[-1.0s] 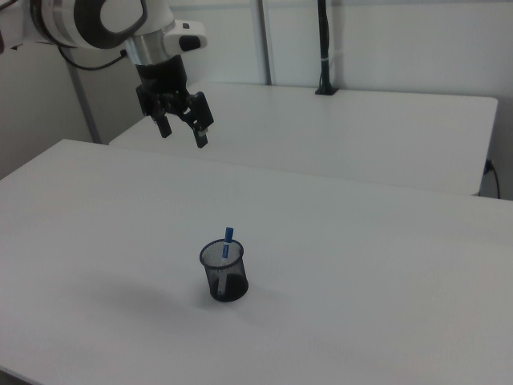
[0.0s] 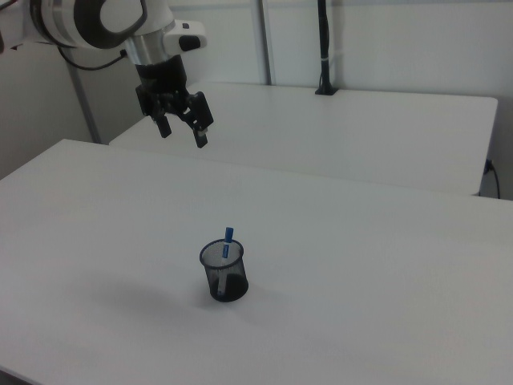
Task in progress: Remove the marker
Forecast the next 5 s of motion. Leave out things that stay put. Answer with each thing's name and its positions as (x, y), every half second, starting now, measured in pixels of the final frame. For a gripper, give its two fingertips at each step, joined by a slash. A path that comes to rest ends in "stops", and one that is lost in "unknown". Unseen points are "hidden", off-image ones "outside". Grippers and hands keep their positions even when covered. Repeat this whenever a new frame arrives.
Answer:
blue and white marker: (224, 261) (224, 261) (224, 261) (224, 261) (222, 249) (217, 220) (204, 207) (178, 224) (158, 242) (154, 257) (153, 259)
gripper: (203, 145)/(170, 136) (210, 158)/(172, 154) (235, 202)/(197, 202) (248, 236)/(216, 232) (235, 236)/(225, 234) (234, 213)/(227, 212) (215, 164)/(208, 162) (186, 181)/(179, 179) (173, 221)/(166, 219) (168, 237)/(161, 235) (173, 241)/(167, 239)

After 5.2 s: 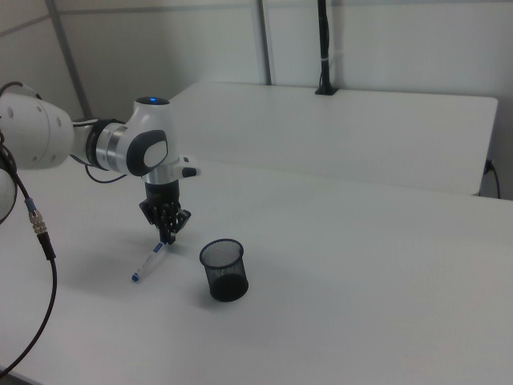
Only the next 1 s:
gripper: (172, 242)/(166, 240) (182, 234)/(156, 225) (176, 191)/(146, 182)

